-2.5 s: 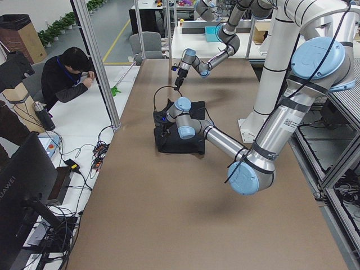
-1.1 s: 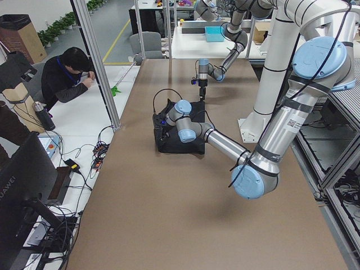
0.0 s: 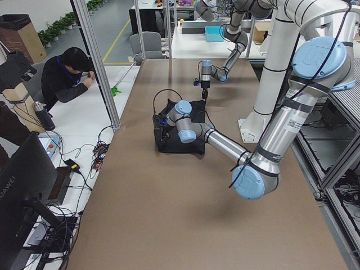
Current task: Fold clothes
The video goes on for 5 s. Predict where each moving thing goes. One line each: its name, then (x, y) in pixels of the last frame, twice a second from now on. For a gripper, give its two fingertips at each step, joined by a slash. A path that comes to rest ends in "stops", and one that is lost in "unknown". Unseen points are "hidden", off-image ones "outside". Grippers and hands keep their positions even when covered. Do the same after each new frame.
black shirt: (180, 127) (186, 128) (192, 129) (195, 130) stops
left gripper: (161, 142)/(160, 139) (161, 140)/(161, 137) (162, 138)/(162, 136) (165, 138)/(164, 135) (172, 142)/(171, 139) (187, 153)/(184, 149) (193, 164)/(190, 160) (193, 164)/(190, 161) (192, 162)/(190, 160) (190, 160)/(188, 159) (185, 158)/(183, 156)
right gripper: (204, 101)/(205, 101) (216, 102)/(217, 102) (226, 103)/(228, 102) (223, 104)/(225, 104) (217, 104)/(220, 104) (209, 100)/(212, 101) (206, 100)/(209, 100) stops

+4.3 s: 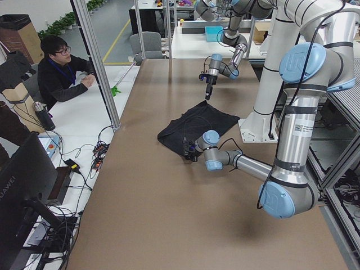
black shirt: (196, 130) (195, 129) (194, 129) (186, 128) (179, 128) (177, 129) stops
left gripper: (192, 161)/(190, 160) (187, 159)/(185, 157) (181, 155)/(179, 154) (160, 144)/(158, 142) (142, 136)/(141, 134) (139, 138)/(139, 134) (137, 139)/(136, 135) (143, 145)/(141, 141) (150, 151)/(148, 148) (156, 157)/(153, 153) (156, 157)/(153, 154)
right gripper: (205, 100)/(209, 100) (205, 99)/(209, 100) (205, 99)/(209, 100) (205, 98)/(208, 99) (204, 97)/(208, 99) (202, 98)/(205, 99) (199, 99)/(203, 99) (189, 103)/(192, 104) (177, 108)/(180, 109) (164, 112)/(168, 114) (152, 116)/(155, 118)

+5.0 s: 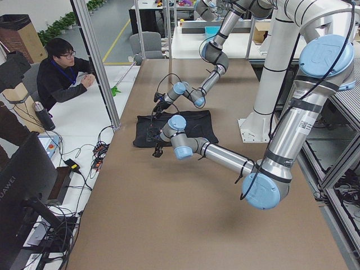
left gripper: (156, 157)/(153, 154) (155, 157)/(153, 154) (155, 157)/(152, 154) (155, 156)/(152, 154) (154, 154)/(151, 151) (153, 151)/(151, 148) (152, 149)/(150, 146) (150, 147)/(149, 144) stops
right gripper: (152, 116)/(155, 118) (150, 116)/(154, 117) (149, 115)/(152, 116) (147, 114)/(150, 115) (147, 111)/(150, 113) (148, 110)/(151, 111) (154, 110)/(156, 111) (159, 110)/(162, 111) (164, 110)/(167, 111) (169, 111)/(171, 112) (173, 112)/(176, 112)

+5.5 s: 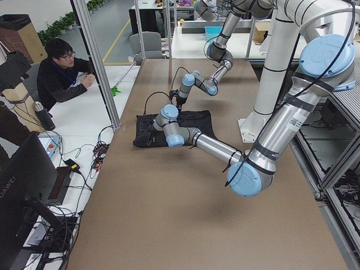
right gripper: (177, 113)/(179, 113) (176, 113)/(179, 113) (176, 113)/(178, 113) (177, 108)/(179, 108) (179, 104)/(181, 105) (186, 110)/(188, 110) (191, 113)/(193, 113) (191, 112)/(193, 113) (191, 112)/(193, 112) (193, 111)/(195, 112) (199, 111)/(201, 112)

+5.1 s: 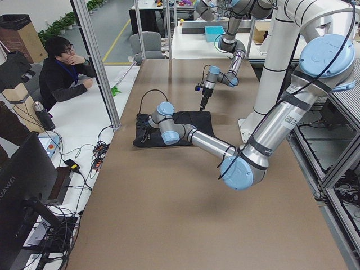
left gripper: (142, 143)/(142, 141) (142, 144)/(142, 142) (142, 144)/(142, 142) (142, 144)/(142, 142) (142, 145)/(142, 142) (141, 144)/(140, 142) (150, 144)/(149, 141) (169, 143)/(167, 140) (186, 143)/(185, 140) (201, 147)/(199, 143) (212, 150)/(210, 146)
right gripper: (200, 111)/(202, 112) (203, 112)/(205, 113) (202, 114)/(204, 114) (201, 115)/(202, 116) (199, 117)/(201, 117) (200, 119)/(201, 119) (200, 118)/(202, 119) (201, 116)/(202, 116) stops

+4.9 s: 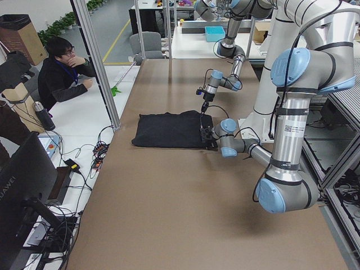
black shirt: (174, 130) (175, 130) (175, 129) (177, 128) (179, 126) (183, 124) (188, 122) (190, 121) (187, 121) (183, 122) (180, 122)
left gripper: (211, 150)/(209, 146) (214, 150)/(213, 147) (217, 149)/(215, 147) (217, 145)/(215, 143) (217, 141)/(215, 139) (218, 134)/(217, 133) (220, 127)/(219, 125) (216, 122)/(215, 120) (201, 123)/(200, 122) (186, 125)/(185, 123) (175, 126)/(174, 124)
right gripper: (201, 114)/(203, 114) (201, 113)/(203, 113) (202, 112)/(203, 112) (203, 109)/(205, 109) (205, 106)/(207, 107) (210, 103)/(211, 103) (216, 100)/(218, 100) (215, 98)/(217, 98) (202, 100)/(204, 100) (189, 101)/(192, 101) (180, 102)/(182, 102)

